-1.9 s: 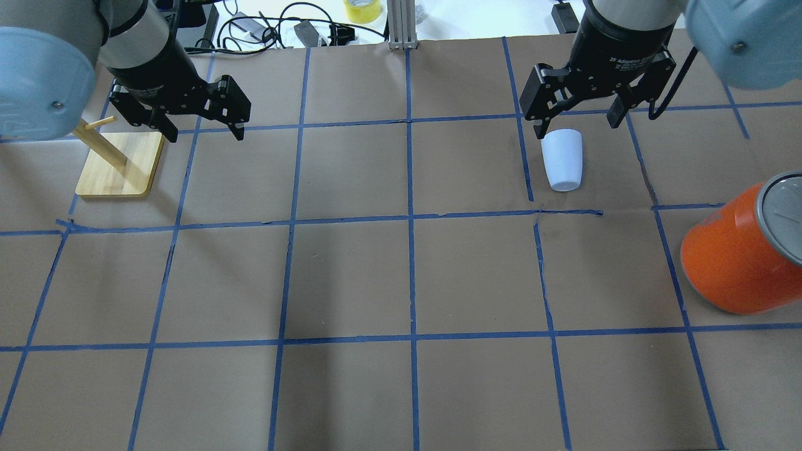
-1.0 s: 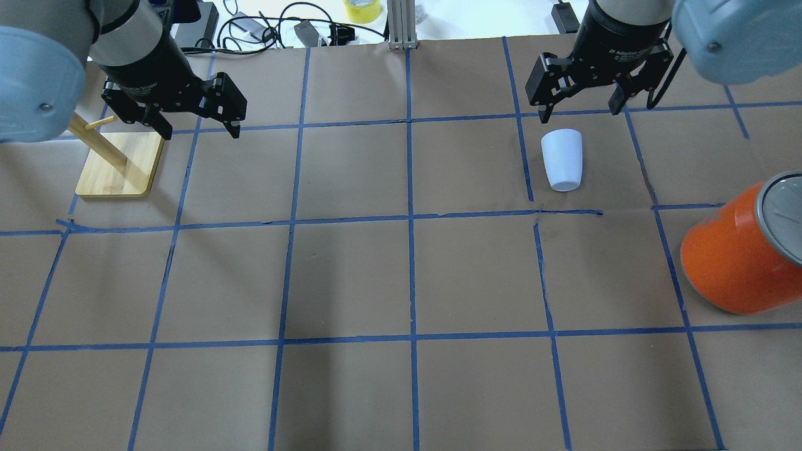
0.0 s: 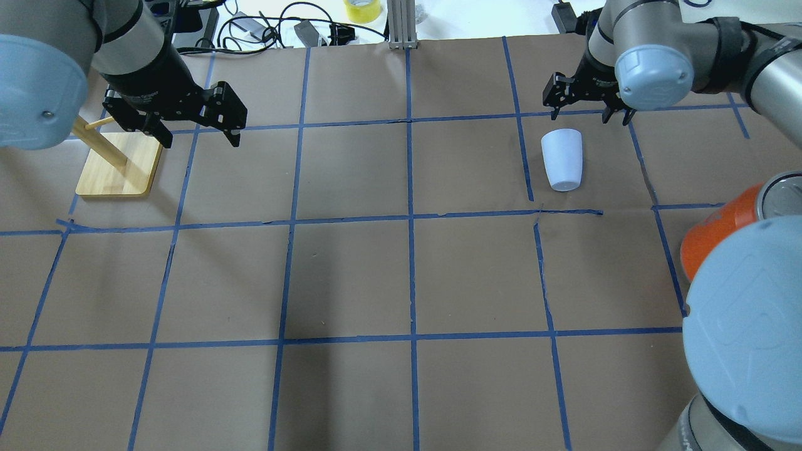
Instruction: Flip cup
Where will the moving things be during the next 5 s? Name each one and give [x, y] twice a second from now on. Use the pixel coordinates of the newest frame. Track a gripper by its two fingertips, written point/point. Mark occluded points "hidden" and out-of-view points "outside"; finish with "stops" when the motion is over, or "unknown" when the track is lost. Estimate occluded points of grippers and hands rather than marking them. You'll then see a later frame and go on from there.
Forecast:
pale blue cup: [563, 159] [563, 159] [563, 159] [564, 160] [561, 144] [479, 145] [438, 157] [409, 171] [382, 186] stops
robot's right gripper: [556, 116]/[603, 119] [547, 139]/[591, 142] [541, 150]/[583, 154] [542, 152]/[581, 155] [540, 136]/[577, 135] [459, 135]/[494, 124] [392, 172]/[419, 147] [373, 197]/[389, 165] [371, 204]/[383, 171] stops

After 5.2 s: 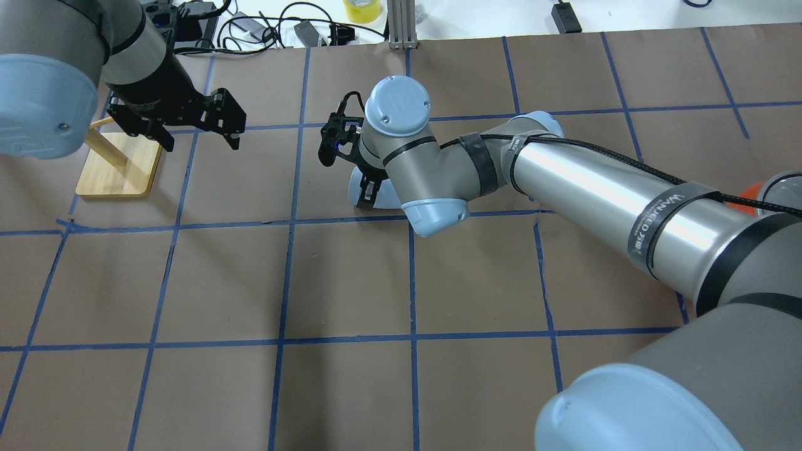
pale blue cup: [377, 189] [377, 191] [377, 192] [377, 192] [377, 192] [377, 192] [375, 193] [367, 183] [355, 168] [311, 140] [244, 116]
robot's left gripper: [175, 147]/[235, 145] [178, 152]/[237, 150] [196, 158]/[251, 155] [270, 151]/[312, 142] [322, 160]/[357, 147] [343, 181]/[377, 168] [353, 189]/[382, 176] [367, 180]/[376, 175] [363, 151]/[366, 150] [326, 121]/[328, 119] [259, 103]/[261, 102]
robot's right gripper: [365, 199]/[376, 162] [388, 162]/[405, 126] [446, 143]/[476, 111] [496, 129]/[540, 106] [543, 118]/[601, 109] [559, 119]/[622, 117] [551, 124]/[614, 125] [557, 122]/[620, 122] [559, 117]/[622, 116] stops

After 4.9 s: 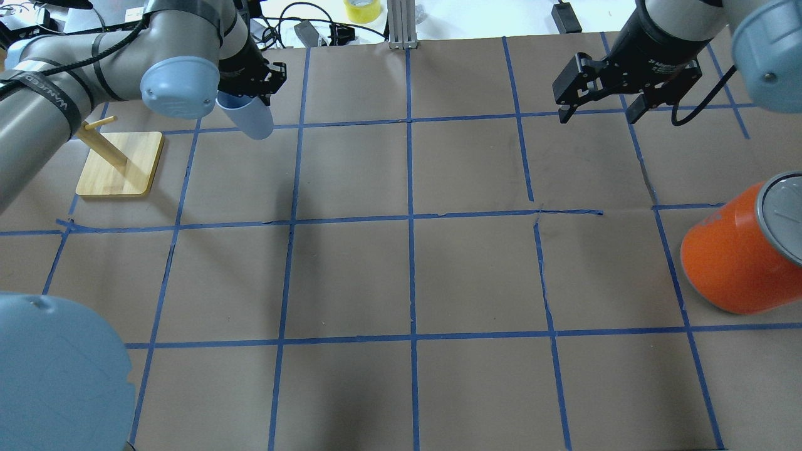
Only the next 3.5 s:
pale blue cup: [246, 113] [230, 137] [230, 151] stops
robot's left gripper: [265, 102]/[267, 101] [244, 128]/[247, 128] [243, 142]/[246, 142] [226, 139]/[254, 137] [190, 119]/[241, 115] [151, 126]/[213, 121] [150, 141]/[214, 134] [158, 143]/[222, 138]

